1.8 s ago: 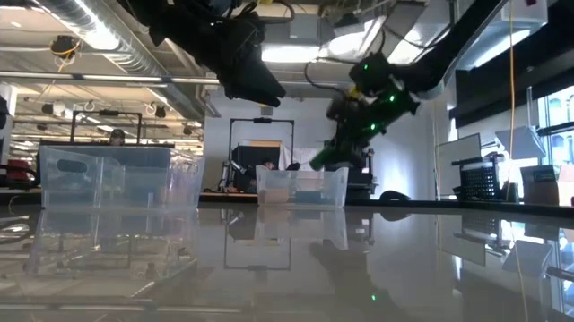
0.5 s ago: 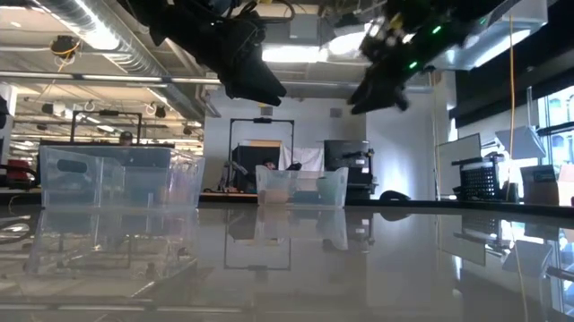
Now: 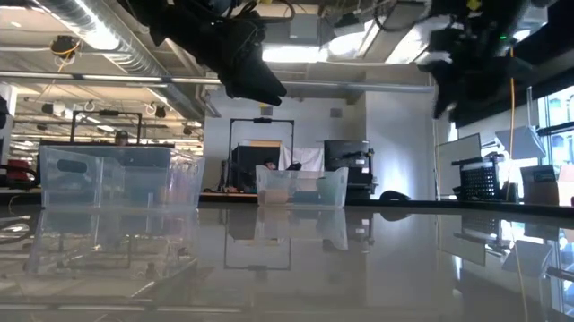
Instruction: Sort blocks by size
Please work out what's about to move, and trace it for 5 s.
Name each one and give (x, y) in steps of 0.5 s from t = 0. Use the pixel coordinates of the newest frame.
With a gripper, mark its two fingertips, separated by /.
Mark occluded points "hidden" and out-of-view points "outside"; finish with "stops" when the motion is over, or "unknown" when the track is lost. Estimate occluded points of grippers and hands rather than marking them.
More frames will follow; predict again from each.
red cylinder block: hidden hidden hidden hidden hidden hidden hidden hidden hidden (557, 191) (415, 167)
robot's left gripper: (280, 102)/(284, 95) (283, 99)/(287, 91) (283, 99)/(286, 92) (283, 99)/(286, 92) (283, 98)/(287, 91) (283, 99)/(286, 92) (282, 100)/(285, 93) (282, 99)/(285, 93) (283, 99)/(286, 93) (283, 99)/(285, 93) (273, 71)/(276, 62)
robot's right gripper: (450, 121)/(434, 116) (535, 129)/(511, 131) (550, 130)/(524, 132) outside/(561, 151) outside/(564, 160) outside outside outside outside outside/(554, 190) (422, 170)/(410, 165)

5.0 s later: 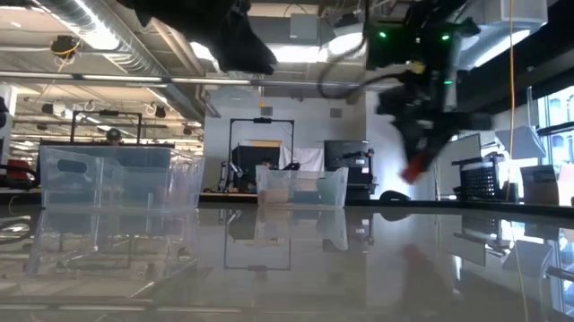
red cylinder block: (415, 167) (313, 124) (309, 161) (309, 174) (309, 196) stops
robot's left gripper: (273, 71)/(276, 62) (262, 63)/(264, 52) (262, 63)/(264, 52) (262, 63)/(264, 52) (261, 64)/(264, 53) (262, 63)/(264, 52) stops
robot's right gripper: (422, 170)/(410, 165) (312, 128)/(311, 121) (307, 164)/(307, 157) (306, 171)/(307, 163) (316, 140)/(313, 131) (383, 84)/(366, 84) (493, 42)/(454, 62) outside outside outside outside

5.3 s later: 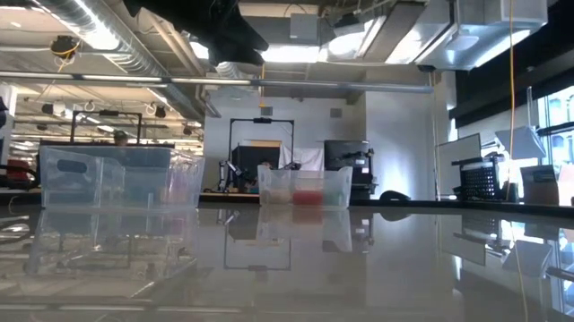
long yellow block: hidden hidden hidden (399, 163) (355, 153) (312, 142) (311, 169) (326, 198) stops
robot's left gripper: (264, 60)/(266, 49) (264, 60)/(266, 49) (264, 60)/(266, 49) (258, 70)/(259, 60) (258, 70)/(260, 59) (258, 69)/(260, 58) (258, 69)/(260, 58) (258, 69)/(260, 58) (260, 67)/(262, 56) (268, 54)/(271, 43) (268, 61)/(269, 49)
robot's right gripper: outside outside (553, 175)/(520, 172) (383, 171)/(372, 165) (317, 135)/(316, 128) (310, 146)/(311, 140) (310, 165)/(311, 158) (306, 162)/(308, 153) (316, 104)/(311, 99) (375, 84)/(359, 86) (515, 15)/(472, 44)

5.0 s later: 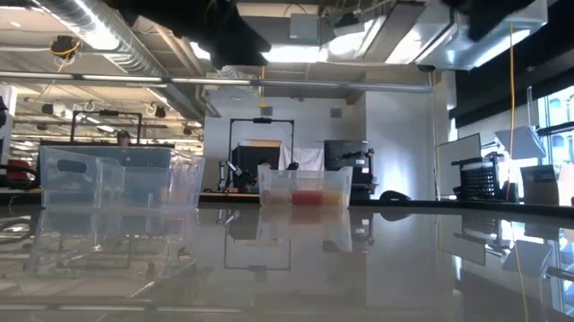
long yellow block: hidden hidden hidden hidden hidden hidden hidden (326, 123) (324, 138) (322, 162) (321, 186)
robot's left gripper: (268, 61)/(269, 49) (265, 67)/(265, 54) (266, 65)/(266, 52) (266, 65)/(266, 53) (266, 65)/(266, 53) (266, 65)/(265, 53) (259, 74)/(257, 65) (230, 64)/(224, 53) (221, 70)/(219, 60) stops
robot's right gripper: (515, 15)/(472, 44) outside outside outside outside outside (426, 123)/(411, 121) (339, 128)/(334, 124) (312, 147)/(311, 143) (307, 173)/(306, 166) (323, 129)/(317, 123)

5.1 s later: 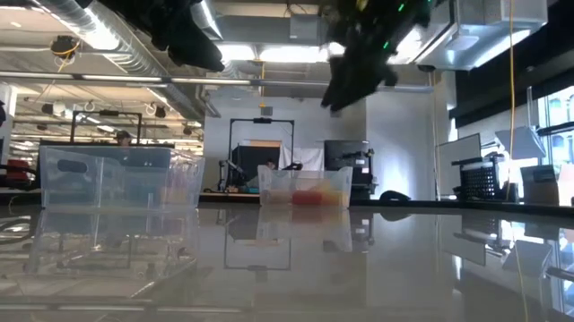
yellow triangular block: hidden hidden hidden hidden hidden hidden hidden (128, 114) (153, 127) (154, 158) (152, 199)
robot's left gripper: (223, 68)/(221, 59) (165, 100)/(158, 86) (28, 123)/(12, 108) outside outside outside outside (135, 118)/(132, 115) (149, 134)/(150, 134) (148, 136)/(149, 135) (81, 106)/(77, 95)
robot's right gripper: (330, 112)/(321, 108) (339, 124)/(322, 114) (313, 89)/(303, 81) (294, 94)/(288, 84) stops

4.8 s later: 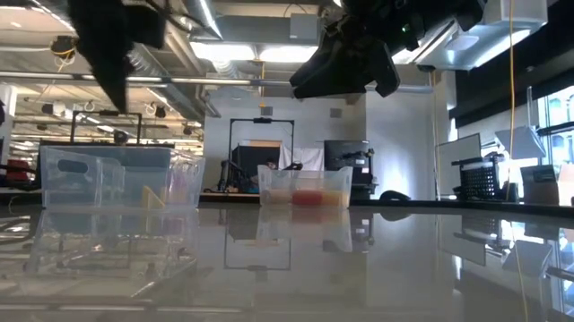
green triangular block: hidden hidden hidden hidden hidden hidden hidden hidden hidden (56, 116) (111, 118)
robot's left gripper: (127, 112)/(125, 105) (5, 118)/outside outside outside outside outside outside outside outside (0, 136)/outside (118, 125)/(121, 123)

